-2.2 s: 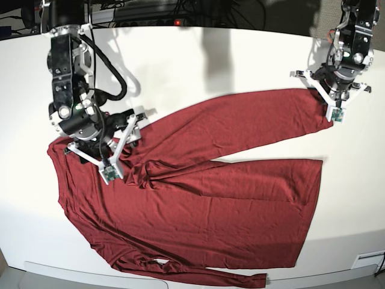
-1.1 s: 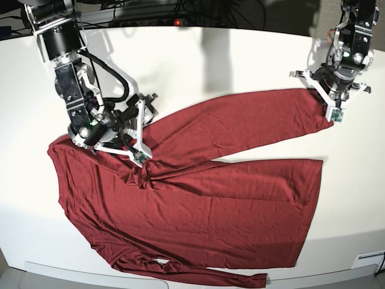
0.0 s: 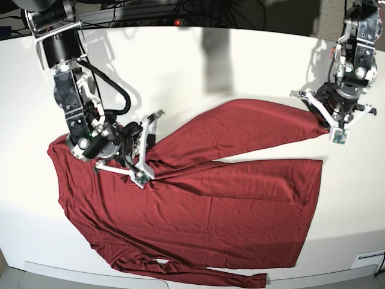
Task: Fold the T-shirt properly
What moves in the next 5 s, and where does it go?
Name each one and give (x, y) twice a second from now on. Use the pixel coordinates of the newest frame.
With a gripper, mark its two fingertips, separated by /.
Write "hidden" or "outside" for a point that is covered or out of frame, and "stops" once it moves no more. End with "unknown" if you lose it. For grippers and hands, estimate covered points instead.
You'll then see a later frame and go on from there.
dark red long-sleeved T-shirt: (196, 195) (192, 205) (191, 208) (191, 208) (191, 208) (191, 208) (191, 209) (190, 211) stops
robot's left gripper: (323, 129)/(323, 129) (335, 163)/(334, 163) (336, 180)/(335, 180) (333, 180)/(333, 180) (333, 180)/(332, 180) (333, 180)/(332, 180) (333, 180)/(332, 180) (333, 183)/(333, 183) (332, 191)/(332, 191) (328, 201)/(327, 201) (315, 201)/(315, 201)
robot's right gripper: (146, 152)/(146, 152) (144, 188)/(144, 188) (139, 180)/(131, 187) (148, 161)/(136, 171) (165, 175)/(152, 185) (158, 168)/(154, 171) (153, 185)/(153, 185) (152, 196)/(151, 196) (115, 217)/(115, 217) (112, 217)/(111, 217) (111, 219)/(111, 219)

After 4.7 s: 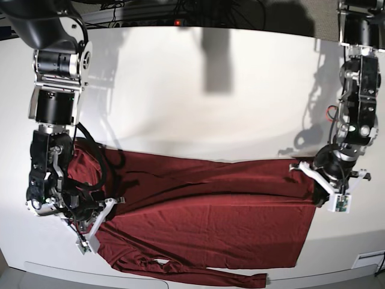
robot's left gripper: (313, 204)/(313, 204) (316, 198)/(315, 198) (303, 202)/(302, 202) (298, 201)/(298, 201) (289, 209)/(289, 209) (289, 213)/(288, 213) (289, 220)/(289, 220) (292, 202)/(285, 201) (286, 221)/(279, 221) (280, 187)/(273, 187) (283, 185)/(277, 185)
robot's right gripper: (111, 219)/(111, 219) (112, 212)/(112, 212) (115, 207)/(115, 207) (115, 209)/(115, 209) (118, 203)/(118, 203) (112, 208)/(112, 208) (116, 217)/(104, 217) (116, 219)/(105, 219) (123, 216)/(111, 217) (124, 175)/(112, 177) (110, 176)/(98, 178)

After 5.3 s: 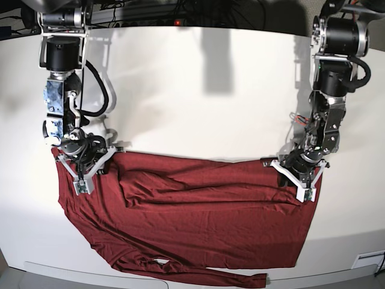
robot's right gripper: (110, 176)/(108, 176) (106, 189)/(106, 189) (110, 174)/(99, 176) (117, 171)/(106, 173) (126, 172)/(111, 174) (116, 170)/(115, 170) (112, 184)/(112, 185) (101, 184)/(100, 184) (94, 189)/(94, 189) (92, 197)/(91, 197) (89, 215)/(88, 215)

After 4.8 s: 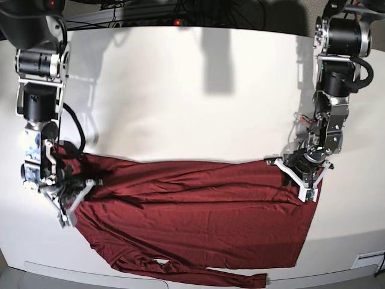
dark red long-sleeved T-shirt: (188, 213) (188, 214) (188, 214) (188, 214) (187, 214) (186, 208) (184, 205) (182, 202) (179, 200) (180, 199) (182, 194)
robot's left gripper: (288, 185)/(281, 184) (288, 185)/(281, 184) (288, 185)/(281, 184) (292, 185)/(286, 184) (294, 183)/(287, 183) (304, 163)/(297, 162) (303, 154)/(296, 153) (305, 142)/(299, 140) (308, 184)/(300, 182) (281, 166)/(274, 165) (298, 144)/(291, 143)
robot's right gripper: (91, 201)/(90, 201) (90, 213)/(89, 213) (86, 218)/(80, 218) (92, 195)/(87, 196) (95, 173)/(89, 174) (82, 156)/(77, 157) (80, 142)/(75, 143) (80, 129)/(75, 131) (82, 127)/(77, 129) (85, 127)/(80, 129) (88, 122)/(83, 124)

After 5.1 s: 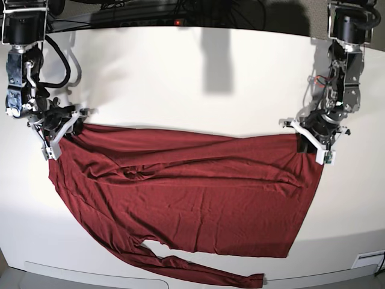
dark red long-sleeved T-shirt: (183, 193) (183, 176) (182, 163) (181, 151) (180, 140) (180, 137) (180, 137) (180, 137) (180, 136) (180, 135) (180, 128)
robot's left gripper: (299, 141)/(292, 139) (296, 117)/(289, 116) (297, 90)/(289, 87) (299, 75)/(291, 73) (299, 67)/(292, 65) (299, 67)/(292, 65) (299, 67)/(292, 65) (299, 67)/(292, 65) (299, 67)/(292, 65) (299, 62)/(291, 60) (298, 51)/(290, 48)
robot's right gripper: (89, 116)/(84, 118) (80, 93)/(75, 95) (76, 80)/(71, 82) (72, 62)/(66, 64) (64, 55)/(59, 57) (64, 54)/(59, 57) (64, 54)/(59, 57) (64, 54)/(59, 57) (64, 54)/(59, 57) (64, 53)/(58, 55) (64, 46)/(59, 48)

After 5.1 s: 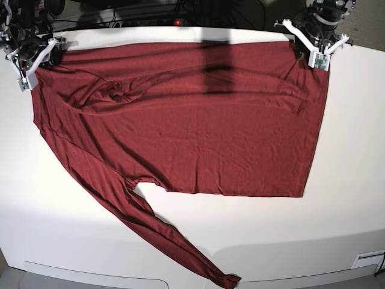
robot's left gripper: (298, 51)/(290, 48) (302, 74)/(294, 72) (303, 95)/(295, 92) (303, 111)/(294, 108) (311, 163)/(301, 161) (322, 167)/(290, 160) (322, 169)/(290, 161) (317, 199)/(288, 191) (317, 204)/(294, 202) (298, 190)/(277, 191) (298, 189)/(276, 189)
robot's right gripper: (64, 46)/(59, 48) (72, 55)/(67, 58) (72, 62)/(67, 64) (53, 89)/(47, 92) (68, 141)/(63, 142) (90, 137)/(66, 141) (91, 137)/(68, 142) (103, 166)/(80, 173) (140, 199)/(116, 208) (143, 186)/(121, 188) (152, 174)/(131, 181)

